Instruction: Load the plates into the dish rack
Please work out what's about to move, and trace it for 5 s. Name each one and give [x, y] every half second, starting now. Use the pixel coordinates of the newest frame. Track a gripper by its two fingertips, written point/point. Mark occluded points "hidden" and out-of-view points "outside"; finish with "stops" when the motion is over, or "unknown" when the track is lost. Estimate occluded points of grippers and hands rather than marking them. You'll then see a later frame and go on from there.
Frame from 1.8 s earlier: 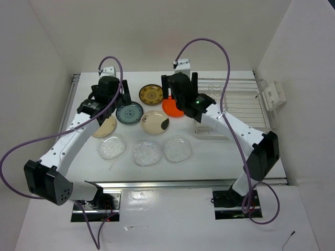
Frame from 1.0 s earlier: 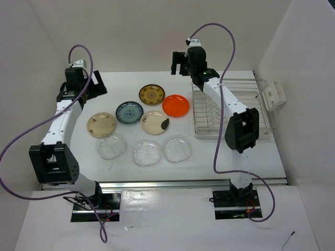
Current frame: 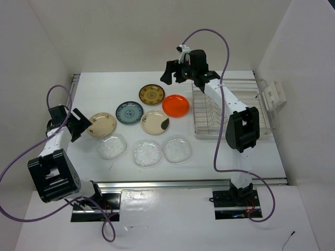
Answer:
cream plate with small floral marks: [102, 125] [102, 125] [104, 122] [103, 111] [117, 98] [132, 95] [151, 85] [212, 62] [219, 77] [217, 84] [217, 88]
robot's left gripper: [80, 134]/[91, 123] [83, 136]/[92, 128] [92, 129]/[95, 127] [92, 118]/[92, 118] [103, 86]/[103, 86] [119, 88]/[119, 88] [114, 82]/[123, 86] [105, 82]/[116, 87] [102, 78]/[115, 84] [101, 79]/[114, 85] [102, 82]/[115, 86]
robot's right gripper: [161, 79]/[173, 76] [160, 80]/[172, 77] [155, 83]/[167, 79] [147, 84]/[157, 80] [136, 91]/[144, 87] [134, 92]/[141, 89] [150, 84]/[151, 83] [228, 54]/[229, 53] [221, 73]/[222, 72] [218, 79]/[219, 78] [218, 86]/[218, 84]

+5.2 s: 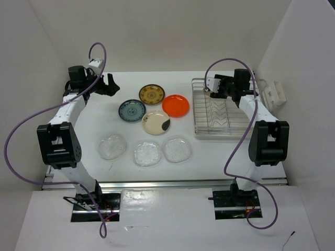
blue patterned plate: [132, 111] [132, 111] [132, 111] [133, 112] [135, 113] [130, 92] [138, 87] [156, 84] [182, 71] [220, 79] [217, 88]
cream plate with dark patch: [156, 122] [156, 122] [156, 122] [157, 123] [163, 126] stops
robot's left gripper: [105, 84]/[119, 87] [110, 97]/[123, 97] [116, 109]/[125, 108] [121, 113]/[126, 111] [125, 113]/[125, 113] [118, 87]/[118, 87] [125, 79]/[125, 79] [132, 81]/[132, 81] [115, 75]/[127, 79] [104, 72]/[119, 75] [105, 76]/[120, 79]
robot's right gripper: [216, 90]/[218, 79] [207, 75]/[218, 64] [201, 79]/[210, 70] [193, 81]/[201, 73] [181, 80]/[190, 71] [159, 87]/[167, 79] [150, 86]/[158, 81] [151, 86]/[151, 86] [193, 66]/[194, 64] [222, 76]/[223, 75] [219, 83]/[220, 82]

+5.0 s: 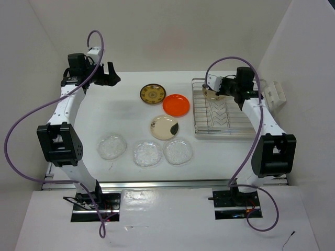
yellow plate with brown rim: [153, 94] [153, 94] [153, 94] [153, 94] [153, 94] [156, 93] [153, 87] [158, 79] [168, 86] [205, 78] [217, 92]
robot's left gripper: [105, 76]/[120, 79] [107, 80]/[121, 81] [124, 89]/[136, 86] [133, 96]/[143, 91] [141, 96]/[146, 91] [145, 96]/[145, 96] [139, 84]/[139, 84] [146, 74]/[146, 74] [148, 83]/[156, 85] [133, 73]/[146, 78] [131, 81]/[144, 86]
robot's right gripper: [219, 83]/[220, 82] [218, 87]/[218, 86] [209, 88]/[217, 77] [200, 80]/[209, 74] [201, 82]/[210, 76] [199, 82]/[208, 77] [179, 81]/[186, 77] [168, 85]/[173, 82] [173, 84]/[173, 84] [215, 73]/[216, 72] [222, 89]/[222, 88]

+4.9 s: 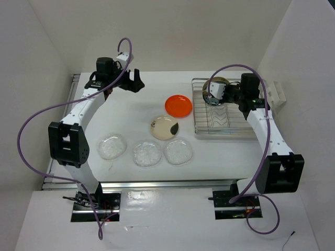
cream plate with dark patch: [164, 128] [164, 128] [164, 128] [164, 128] [164, 128] [165, 128] [166, 128] [159, 103] [159, 100] [160, 98] [193, 79]
robot's left gripper: [131, 80]/[144, 85] [132, 83]/[144, 88] [137, 99]/[148, 102] [146, 116]/[155, 118] [146, 125]/[155, 124] [150, 126]/[156, 125] [154, 128]/[154, 128] [146, 98]/[146, 98] [147, 94]/[147, 94] [146, 92]/[148, 93] [134, 83]/[145, 88]
robot's right gripper: [221, 90]/[221, 89] [221, 90]/[221, 88] [222, 93]/[223, 92] [213, 95]/[221, 84] [208, 88]/[217, 79] [206, 87]/[215, 79] [201, 89]/[209, 81] [180, 97]/[187, 89] [170, 96]/[176, 88] [170, 92]/[170, 92] [206, 73]/[206, 73]

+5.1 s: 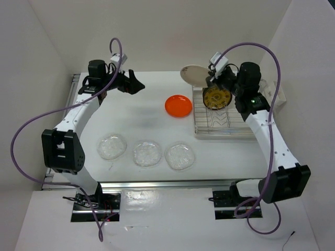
cream plate with dark patch: [198, 76] [220, 89] [221, 93] [219, 98] [218, 102] stops
orange plate: [178, 106] [178, 106] [178, 106] [178, 106] [178, 106] [177, 105] [174, 102] [164, 91] [165, 99] [170, 94] [203, 79]
robot's left gripper: [134, 82]/[145, 86] [143, 93]/[154, 92] [151, 96]/[161, 94] [155, 101]/[165, 97] [164, 103]/[173, 99] [168, 105]/[169, 104] [166, 102]/[166, 102] [154, 81]/[154, 81] [155, 89]/[155, 89] [156, 87]/[156, 87] [140, 78]/[152, 87]
robot's right gripper: [209, 72]/[209, 72] [228, 84]/[228, 83] [228, 87]/[228, 86] [225, 93]/[225, 93] [218, 95]/[225, 85] [211, 85]/[221, 75] [197, 84]/[205, 75] [184, 88]/[190, 81] [177, 91]/[182, 83] [177, 91]/[177, 91] [210, 74]/[210, 74]

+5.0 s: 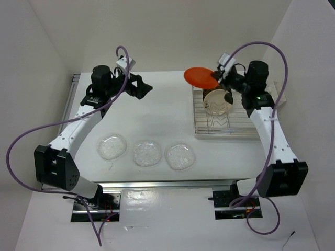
orange plate: [202, 78] [214, 93] [219, 102] [219, 106] stops
clear glass plate: [112, 147] [112, 147] [112, 147] [112, 147] [112, 147] [112, 147] [112, 147] [115, 142] [125, 126] [136, 112] [155, 101]
robot's left gripper: [140, 78]/[152, 87] [128, 81]/[141, 86] [126, 83]/[139, 87] [136, 100]/[146, 103] [134, 112]/[145, 115] [97, 135]/[111, 124] [98, 159]/[108, 147] [102, 154]/[109, 145] [112, 138]/[112, 138] [122, 103]/[122, 103] [142, 98]/[142, 98]
robot's right gripper: [210, 74]/[210, 74] [225, 94]/[226, 94] [226, 97]/[226, 96] [222, 102]/[226, 94] [205, 90]/[215, 78] [188, 94]/[194, 85] [186, 94]/[191, 84] [183, 93]/[189, 84] [172, 94]/[177, 86] [164, 91]/[168, 88] [157, 97]/[162, 95]

